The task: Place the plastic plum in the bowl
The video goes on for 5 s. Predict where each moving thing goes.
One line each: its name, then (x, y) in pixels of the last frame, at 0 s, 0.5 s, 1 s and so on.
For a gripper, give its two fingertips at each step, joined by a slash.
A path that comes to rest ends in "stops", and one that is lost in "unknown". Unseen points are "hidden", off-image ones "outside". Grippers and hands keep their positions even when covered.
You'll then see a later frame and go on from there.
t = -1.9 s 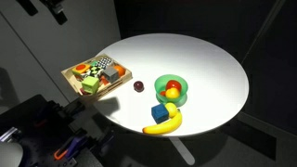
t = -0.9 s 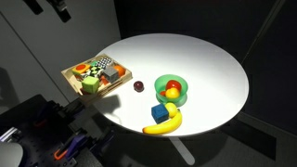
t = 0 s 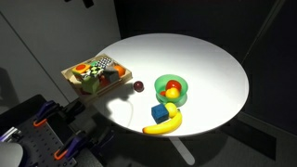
gripper: (89, 8)/(70, 2) (107, 21)/(90, 15) (120, 37)/(103, 32) (127, 47)/(111, 41) (128, 47)/(112, 42) (128, 51)/(112, 45) (138, 59)/(123, 54) (144, 68)/(130, 63) (148, 74)/(134, 68) (148, 79)/(135, 74) (147, 83)/(134, 77)

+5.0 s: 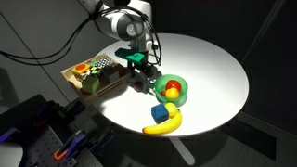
dark purple plastic plum: (138, 86) (138, 86) (138, 86) (139, 85) (141, 79) (146, 74) (153, 73) (159, 71) (164, 74) (165, 79) (163, 84)
gripper: (147, 83)/(134, 77) (146, 85)/(133, 79) (145, 88)/(133, 82) (143, 88)/(135, 84) (147, 82)/(139, 78) (150, 77)/(142, 73) (157, 78)/(149, 73) (165, 76)/(156, 71) (171, 77)/(162, 72) (176, 81)/(162, 73) (172, 78)/(159, 70)

